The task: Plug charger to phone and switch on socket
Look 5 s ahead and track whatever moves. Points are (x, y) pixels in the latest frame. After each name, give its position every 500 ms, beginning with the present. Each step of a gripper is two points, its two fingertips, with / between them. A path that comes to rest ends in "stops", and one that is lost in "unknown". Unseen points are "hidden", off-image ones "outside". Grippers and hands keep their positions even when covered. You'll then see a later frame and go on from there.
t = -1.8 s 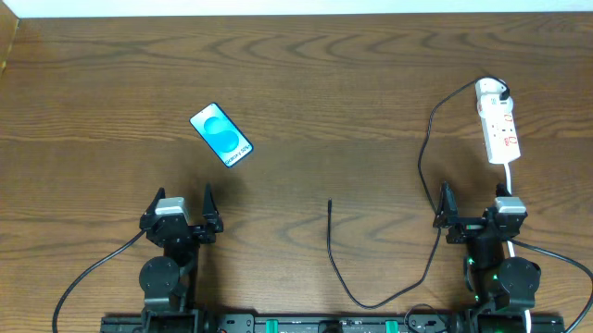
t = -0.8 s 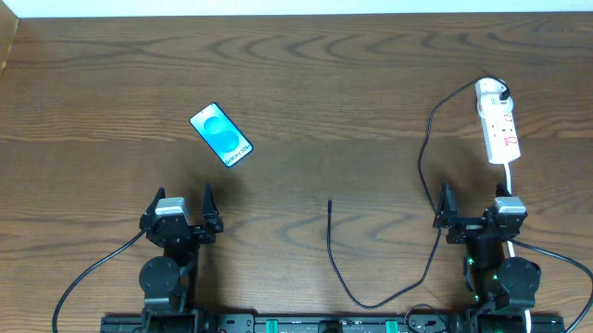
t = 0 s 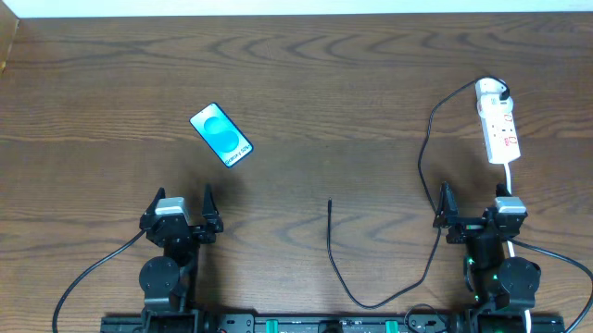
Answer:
robot's left gripper: (164, 189)/(207, 189) (164, 189)/(207, 189) (164, 189)/(207, 189) (164, 189)/(207, 189) (164, 189)/(207, 189) (165, 193)/(207, 192) (161, 174)/(204, 172) (164, 160)/(206, 157) (167, 156)/(208, 154) (171, 145)/(212, 143) (183, 146)/(222, 144)

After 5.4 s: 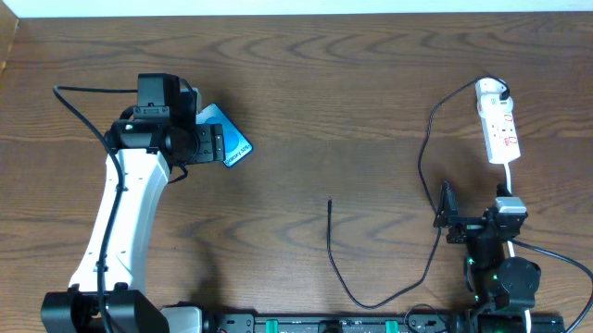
robot's left gripper: (183, 146)/(222, 144) (183, 146)/(222, 144) (183, 148)/(222, 146) (183, 152)/(222, 151) (183, 152)/(222, 150) (183, 152)/(222, 150) (180, 154)/(219, 147) (182, 136)/(219, 123) (192, 132)/(224, 113) stops

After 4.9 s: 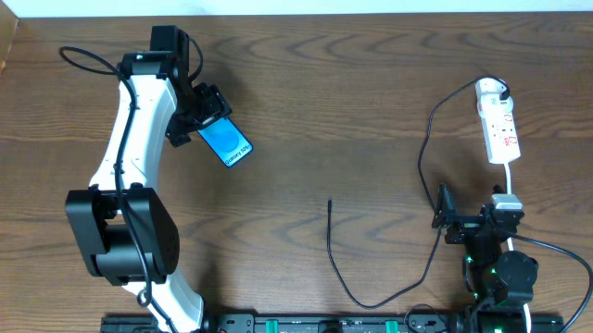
robot's left gripper: (192, 136)/(225, 116) (193, 135)/(224, 114) (197, 141)/(227, 118) (200, 135)/(227, 114) (198, 137)/(230, 111) (187, 138)/(219, 111) (186, 131)/(218, 104) (200, 131)/(232, 106) (199, 135)/(232, 110) (201, 143)/(233, 119) (206, 150)/(237, 126)

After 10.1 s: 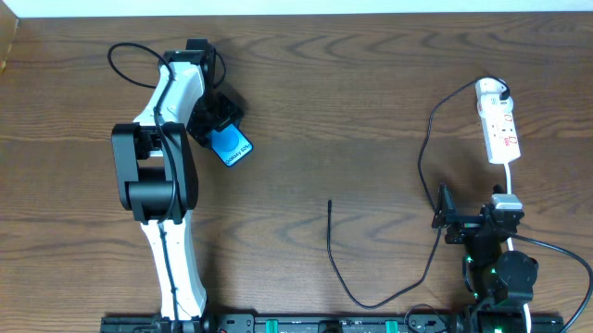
smartphone with blue screen: (221, 135) (221, 135) (221, 135) (221, 135) (221, 135) (220, 134) (246, 117) (272, 101) (288, 90) stops
robot's left gripper: (212, 145)/(234, 128) (212, 145)/(234, 128) (212, 145)/(234, 128) (211, 144)/(234, 128) (211, 144)/(233, 127) (210, 143)/(232, 126) (213, 128)/(236, 110) (268, 115)/(281, 87) (287, 102)/(289, 67) stops

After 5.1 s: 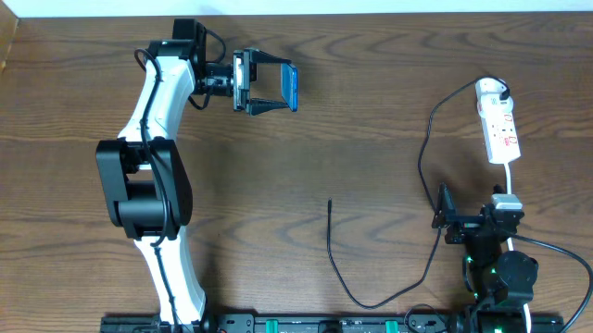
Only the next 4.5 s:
smartphone with blue screen: (289, 86) (289, 86) (289, 86) (289, 86) (288, 86) (287, 78) (284, 64) (293, 55) (306, 54) (325, 63)
robot's left gripper: (288, 101)/(289, 66) (288, 101)/(289, 66) (288, 101)/(289, 66) (288, 101)/(289, 66) (287, 103)/(289, 68) (286, 91)/(289, 61) (282, 74)/(287, 46) (292, 68)/(299, 40) (304, 70)/(311, 41) (326, 79)/(335, 49)
robot's right gripper: (442, 186)/(492, 186) (442, 186)/(492, 186) (442, 186)/(492, 186) (442, 186)/(492, 186) (442, 186)/(492, 186) (442, 186)/(492, 186) (440, 182)/(489, 180) (455, 167)/(509, 165) (424, 116)/(468, 103) (378, 113)/(414, 103)

